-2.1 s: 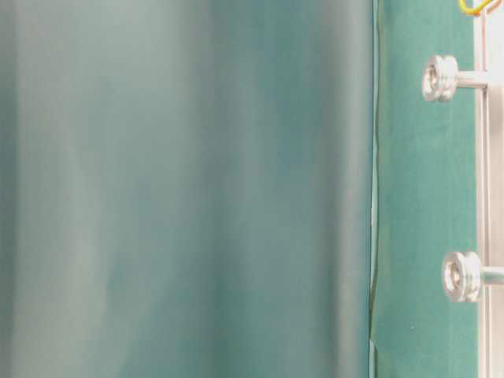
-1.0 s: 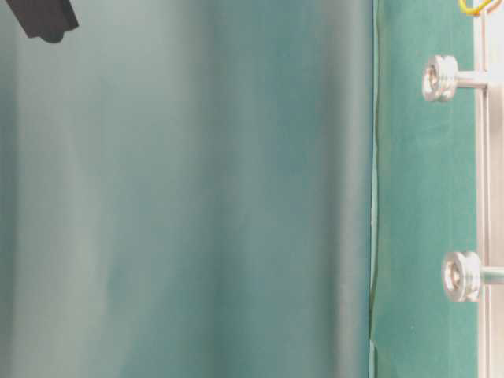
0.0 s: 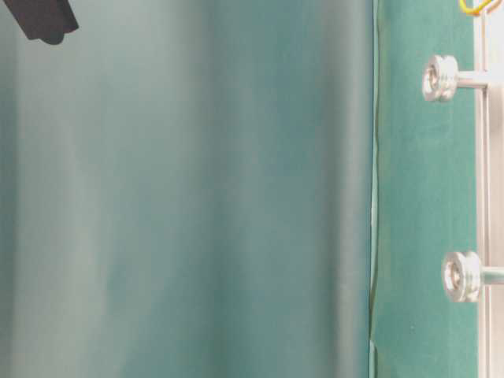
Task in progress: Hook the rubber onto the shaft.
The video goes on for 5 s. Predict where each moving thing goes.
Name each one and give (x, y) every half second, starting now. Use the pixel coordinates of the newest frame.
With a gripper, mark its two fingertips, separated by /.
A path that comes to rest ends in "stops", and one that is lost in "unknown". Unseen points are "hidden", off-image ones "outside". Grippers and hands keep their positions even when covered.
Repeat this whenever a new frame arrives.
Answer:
orange rubber band: (477, 5) (477, 5) (477, 5) (477, 5) (477, 5) (477, 5) (477, 4) (476, 3) (474, 2) (460, 0) (409, 2)

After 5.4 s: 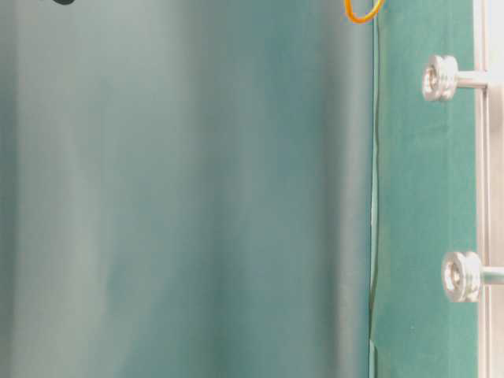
orange rubber band: (365, 4) (368, 4) (358, 10) (360, 26) (354, 47) (356, 58) (364, 60) (373, 63) (383, 65) (394, 67) (401, 63)
black robot gripper: outside outside outside outside (338, 10)/(337, 16) (342, 25)/(341, 33) (352, 28)/(350, 36) (361, 32)/(359, 38) (372, 33)/(370, 39) (384, 29)/(382, 35) (394, 19)/(393, 25)

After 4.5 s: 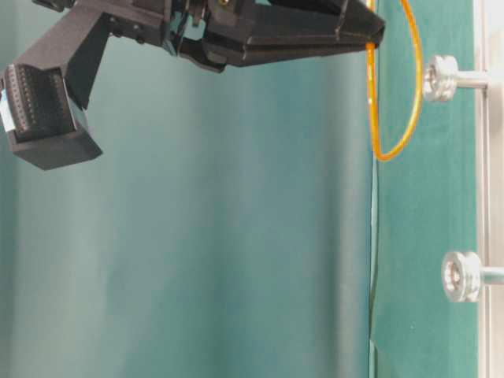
orange rubber band: (394, 67) (401, 63) (409, 60) (416, 52) (420, 46) (424, 51) (431, 72) (438, 96) (432, 122) (431, 137) (431, 146)
black robot gripper: (383, 29)/(382, 35) (394, 19)/(392, 25) (405, 8)/(403, 14) (416, 0)/(412, 3) (422, 0)/(419, 0) (438, 7)/(437, 6) (452, 54)/(450, 53) (465, 110)/(462, 108) (449, 172)/(447, 167) (442, 215)/(444, 207) (438, 238)/(442, 229)

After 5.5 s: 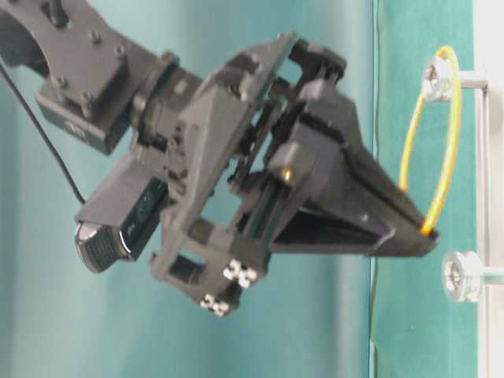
orange rubber band: (428, 152) (426, 163) (427, 173) (425, 178) (436, 182) (442, 184) (446, 187) (448, 189) (452, 189) (455, 188) (457, 187)
black robot gripper: (433, 247)/(436, 237) (426, 274)/(429, 264) (426, 298)/(429, 287) (424, 304)/(426, 294) (444, 316)/(447, 305) (455, 321)/(458, 310) (462, 326)/(465, 315) (466, 331)/(469, 320) (473, 331)/(476, 320) (481, 331)/(485, 319) (489, 325)/(492, 314)

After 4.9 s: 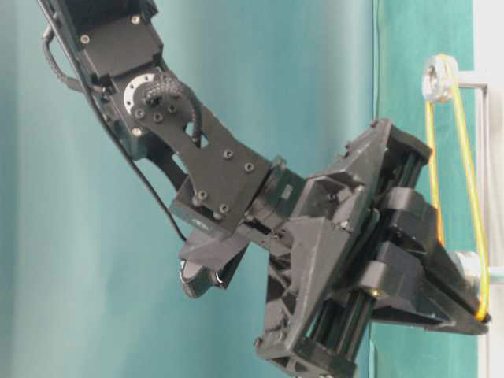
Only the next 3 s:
orange rubber band: (456, 188) (462, 182) (465, 179) (465, 178) (465, 178) (463, 178) (459, 178)
black robot gripper: (486, 330)/(489, 318) (502, 300)/(502, 289) (502, 258)/(502, 246) (502, 216)/(502, 205) (502, 206)/(502, 195) (502, 221)/(502, 182) (502, 233)/(502, 169)

